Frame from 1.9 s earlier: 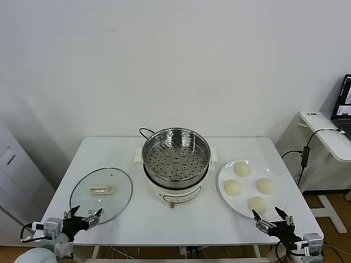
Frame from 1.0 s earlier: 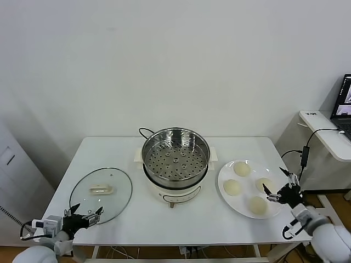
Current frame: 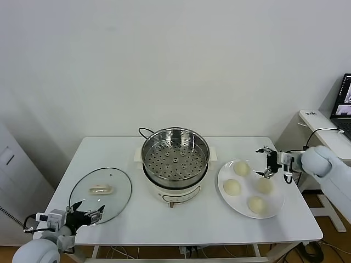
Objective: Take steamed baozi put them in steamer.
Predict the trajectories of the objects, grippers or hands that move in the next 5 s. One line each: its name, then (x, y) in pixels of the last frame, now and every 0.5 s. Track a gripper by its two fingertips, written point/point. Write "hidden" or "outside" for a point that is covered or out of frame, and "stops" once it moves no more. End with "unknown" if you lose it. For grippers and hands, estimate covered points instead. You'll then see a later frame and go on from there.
white baozi: (242, 169) (242, 169) (241, 168) (240, 168) (238, 163) (228, 142) (207, 128) (192, 135) (178, 141) (176, 145) (174, 147)
robot's right gripper: (256, 152)/(256, 171) (246, 153)/(249, 171) (242, 158)/(246, 175) (241, 164)/(243, 175) (240, 158)/(243, 169) (223, 130)/(229, 141) (194, 124)/(205, 132) (177, 133)/(189, 137) (172, 144)/(184, 147) (168, 146)/(183, 150) (171, 138)/(190, 143)

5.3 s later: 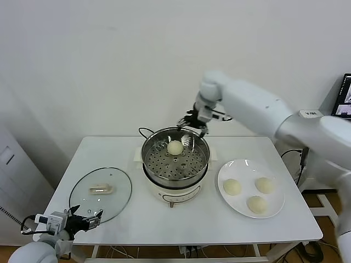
white baozi: (232, 187) (232, 187) (232, 187) (232, 187) (232, 187) (232, 181) (225, 162) (205, 136) (175, 141) (163, 150) (159, 156)
robot's right gripper: (188, 133)/(207, 141) (222, 141)/(236, 157) (232, 162)/(241, 179) (231, 176)/(238, 194) (232, 182)/(236, 196) (235, 181)/(237, 189) (228, 152)/(231, 161) (202, 134)/(203, 143) (174, 140)/(174, 149) (165, 152)/(165, 161) (163, 158)/(162, 167)

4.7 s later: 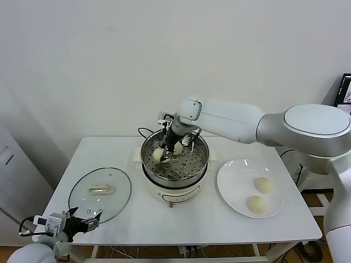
white baozi: (257, 205) (257, 205) (257, 205) (257, 205) (257, 205) (257, 205) (257, 205) (257, 199) (257, 188) (238, 178) (206, 169)
robot's right gripper: (164, 154)/(163, 163) (162, 156)/(162, 167) (173, 143)/(172, 160) (222, 143)/(226, 161) (248, 167)/(255, 185) (255, 185)/(265, 203) (254, 195)/(264, 213) (254, 199)/(261, 212) (258, 193)/(263, 202) (233, 146)/(238, 155) (189, 139)/(197, 146)

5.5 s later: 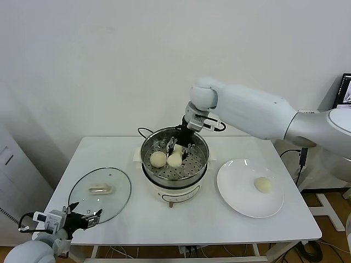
white baozi: (175, 159) (175, 168) (175, 173) stops
white baozi: (264, 185) (264, 185) (264, 185) (264, 185) (264, 185) (264, 185) (264, 185) (264, 185) (264, 183) (264, 181) (259, 175)
robot's right gripper: (170, 161)/(181, 165) (170, 172)/(181, 173) (168, 176)/(185, 177) (168, 164)/(189, 167) (205, 139)/(223, 151) (249, 146)/(262, 162) (263, 162)/(273, 178) (262, 172)/(271, 189) (262, 177)/(271, 194) (263, 183)/(268, 191) (260, 169)/(264, 178)

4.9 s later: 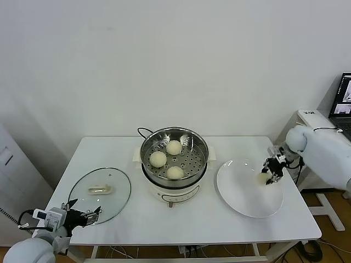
white baozi: (264, 179) (239, 163) (215, 147) (198, 145) (189, 152) (191, 156) stops
robot's left gripper: (77, 201)/(99, 207) (77, 202)/(99, 208) (76, 203)/(98, 209) (75, 204)/(97, 210) (74, 205)/(96, 211) (73, 205)/(95, 210) (71, 202)/(93, 206) (72, 185)/(95, 188) (71, 175)/(94, 180) (71, 169)/(89, 183) (85, 174)/(91, 189)
robot's right gripper: (263, 174)/(267, 182) (244, 152)/(247, 160) (217, 140)/(218, 149) (197, 144)/(197, 153) (194, 152)/(193, 160) (194, 150)/(193, 165) (193, 131)/(189, 147) (216, 107)/(203, 120) (247, 108)/(229, 115) (274, 140)/(253, 142) (275, 154)/(255, 156)

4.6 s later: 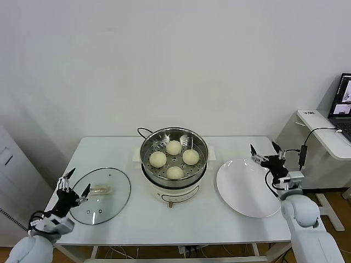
round glass lid: (100, 196) (100, 196) (100, 196) (100, 196) (99, 192) (89, 178) (89, 160) (105, 149) (128, 148) (149, 149) (164, 150)
robot's left gripper: (74, 170)/(89, 185) (87, 176)/(91, 190) (93, 180)/(95, 193) (97, 173)/(99, 185) (98, 174)/(99, 179) (89, 162)/(89, 163) (82, 139)/(82, 140) (104, 131)/(104, 132) (131, 130)/(131, 131) (148, 132)/(149, 133) (164, 132)/(164, 133)
robot's right gripper: (275, 145)/(255, 146) (274, 155)/(254, 157) (273, 159)/(253, 161) (272, 162)/(252, 165) (273, 162)/(253, 164) (273, 160)/(253, 162) (272, 158)/(252, 161) (271, 159)/(252, 161) (272, 161)/(253, 163) stops

